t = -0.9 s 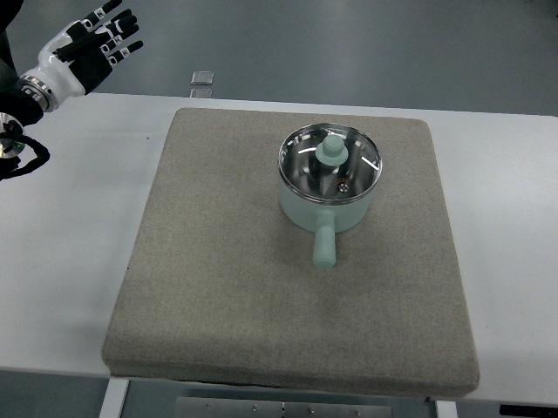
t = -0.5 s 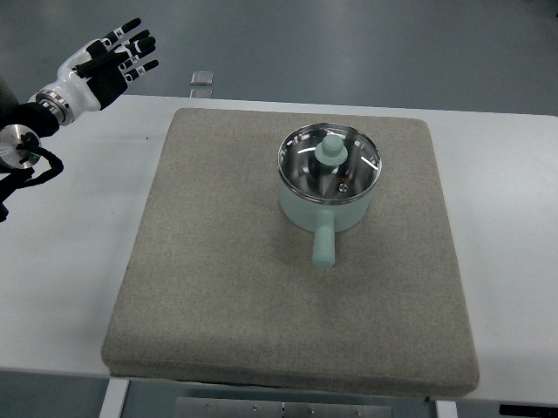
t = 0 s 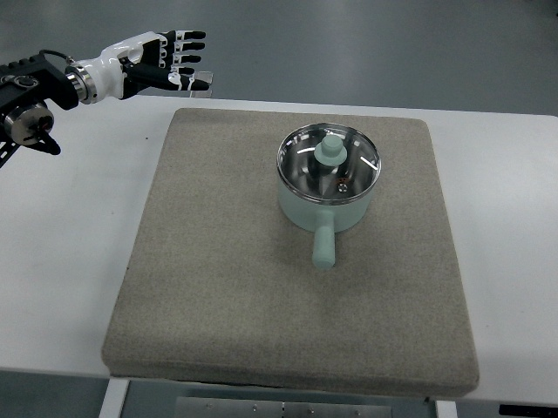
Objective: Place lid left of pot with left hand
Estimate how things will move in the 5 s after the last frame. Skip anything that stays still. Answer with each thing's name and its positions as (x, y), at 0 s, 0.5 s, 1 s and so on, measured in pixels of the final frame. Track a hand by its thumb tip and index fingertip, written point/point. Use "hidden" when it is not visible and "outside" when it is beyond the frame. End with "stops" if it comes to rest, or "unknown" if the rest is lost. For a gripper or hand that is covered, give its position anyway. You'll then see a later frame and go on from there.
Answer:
glass lid with mint green knob: (330, 163) (330, 163) (330, 163) (330, 163) (330, 163) (330, 163) (330, 163) (317, 152) (279, 117) (235, 128) (207, 163)
black and white five-fingered robot hand: (208, 85)/(204, 35) (241, 105)/(278, 41) (293, 155)/(354, 107) (315, 158)/(374, 118) (320, 156)/(360, 132) (320, 152)/(346, 141) (324, 157)/(349, 145) (310, 143)/(331, 136) (271, 109)/(291, 100) (225, 122)/(243, 111) (197, 162)/(220, 134)

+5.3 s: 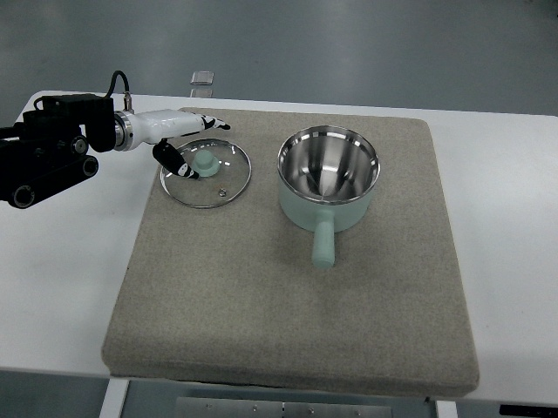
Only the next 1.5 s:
black and white five-fingered robot hand: (196, 176)/(228, 127) (184, 76)/(168, 21) (137, 19)/(114, 0) (106, 3)/(84, 0)

